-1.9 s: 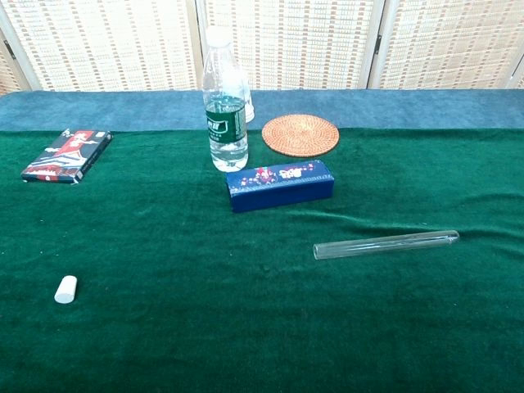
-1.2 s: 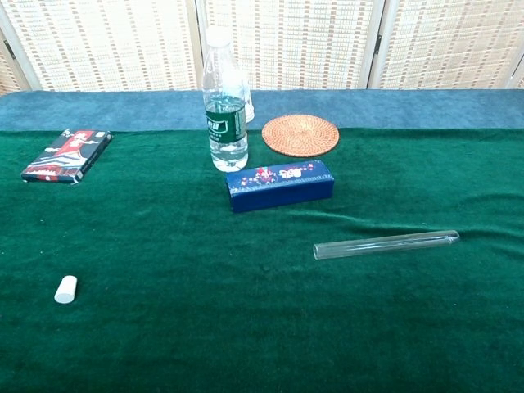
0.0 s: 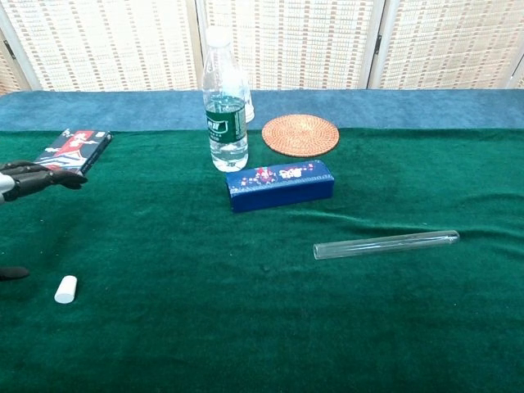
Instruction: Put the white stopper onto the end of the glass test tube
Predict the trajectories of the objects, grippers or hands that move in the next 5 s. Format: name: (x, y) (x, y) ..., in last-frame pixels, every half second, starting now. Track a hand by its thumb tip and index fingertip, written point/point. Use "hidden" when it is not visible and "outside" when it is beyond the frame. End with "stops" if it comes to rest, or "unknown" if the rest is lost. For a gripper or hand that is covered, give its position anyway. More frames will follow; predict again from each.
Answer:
white stopper: (66, 289) (66, 289) (68, 286) (70, 272) (74, 263) stops
left robot hand: (28, 272)/(87, 180) (56, 296)/(120, 203) (66, 296)/(125, 204) (66, 276)/(117, 185) (72, 258)/(117, 176) (71, 256)/(116, 174) (45, 239)/(93, 157) (36, 254)/(70, 207) (59, 268)/(81, 237) (68, 271)/(87, 246) (63, 273)/(81, 250)

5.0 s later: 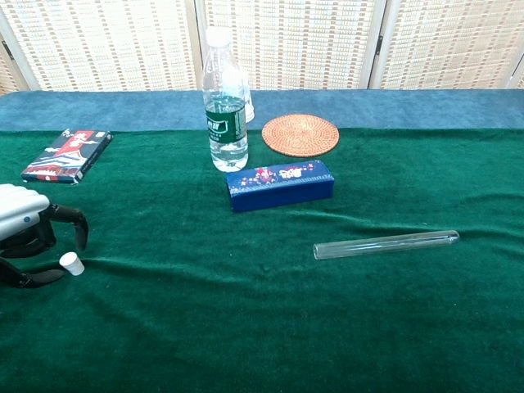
white stopper: (72, 263) (71, 263) (73, 257) (64, 231) (58, 233) (54, 239) (55, 244) (52, 238) (43, 201) (34, 137) (55, 108)
glass test tube: (386, 244) (386, 244) (386, 244) (386, 244) (386, 244) (386, 244) (386, 244) (383, 242) (363, 234) (313, 220) (242, 192)
left robot hand: (63, 273)/(81, 250) (64, 267)/(77, 254) (66, 260)/(77, 250) (57, 233)/(69, 223) (50, 235)/(61, 225) (46, 241)/(58, 230) (47, 245)/(59, 235) (44, 239)/(56, 229) (34, 203)/(46, 192) (24, 139)/(36, 127) (43, 111)/(57, 96)
right robot hand: outside outside outside outside (484, 206)/(451, 175) (420, 241)/(400, 221) (401, 251)/(383, 234) (391, 251)/(377, 239) (372, 244)/(360, 229) (323, 231)/(315, 213) (252, 206)/(249, 189)

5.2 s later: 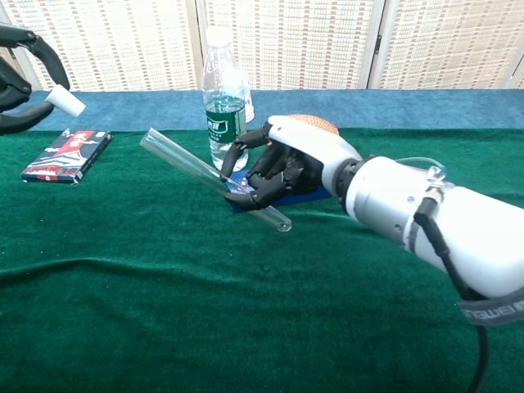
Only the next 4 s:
white stopper: (65, 101) (94, 103) (104, 110) (104, 111) (107, 112) (113, 130) (120, 158) (220, 217) (248, 241)
glass test tube: (215, 180) (199, 177) (190, 175) (183, 173) (179, 173) (188, 177) (205, 180) (293, 212) (318, 228)
left robot hand: (53, 105)/(67, 89) (81, 107)/(95, 91) (90, 114)/(105, 98) (90, 115)/(105, 99) (94, 116)/(110, 100) (90, 124)/(110, 78) (79, 136)/(106, 38) (47, 141)/(67, 52) (46, 148)/(66, 61)
right robot hand: (224, 196)/(224, 180) (207, 193)/(207, 178) (200, 192)/(200, 175) (193, 190)/(193, 174) (187, 190)/(187, 174) (195, 192)/(195, 175) (213, 193)/(213, 177) (296, 216)/(294, 205) (323, 236)/(311, 215)

